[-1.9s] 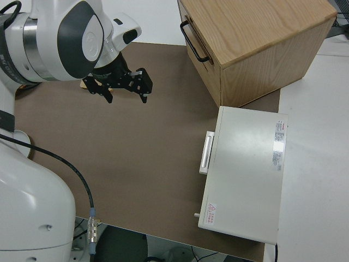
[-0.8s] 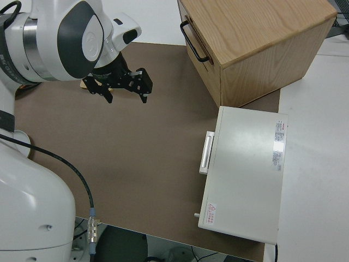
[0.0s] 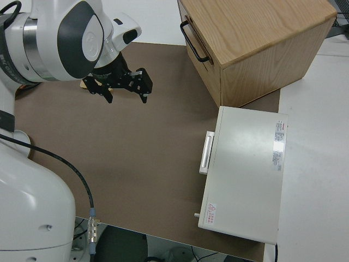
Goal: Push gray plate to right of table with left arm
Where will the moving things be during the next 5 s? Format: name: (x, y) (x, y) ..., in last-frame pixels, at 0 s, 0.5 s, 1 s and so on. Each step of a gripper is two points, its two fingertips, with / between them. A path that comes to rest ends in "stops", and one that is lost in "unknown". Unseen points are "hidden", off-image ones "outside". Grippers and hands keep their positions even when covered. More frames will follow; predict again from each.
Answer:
gray plate: (13, 148) (13, 148) (14, 148) (21, 147) (28, 147) (37, 148) (50, 153) (62, 155) (78, 155) (95, 155) (112, 155)
left gripper: outside outside outside outside outside (21, 148)/(19, 150) (33, 153)/(32, 155) (45, 155)/(44, 157) (60, 155)/(59, 158) (76, 156)/(75, 158) (93, 157)/(92, 159)

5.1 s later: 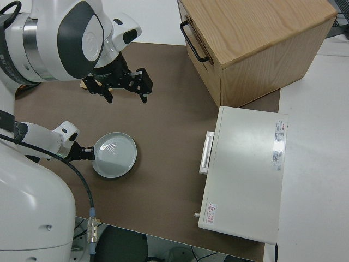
gray plate: (114, 155) (121, 157) (129, 159) (131, 159) stops
left gripper: (95, 157)/(94, 159) (102, 158)/(100, 160) (110, 160)/(107, 162) (112, 158)/(100, 161) (103, 151)/(82, 156) (71, 138)/(50, 143) (38, 125)/(19, 130) (21, 118)/(2, 123) outside outside outside

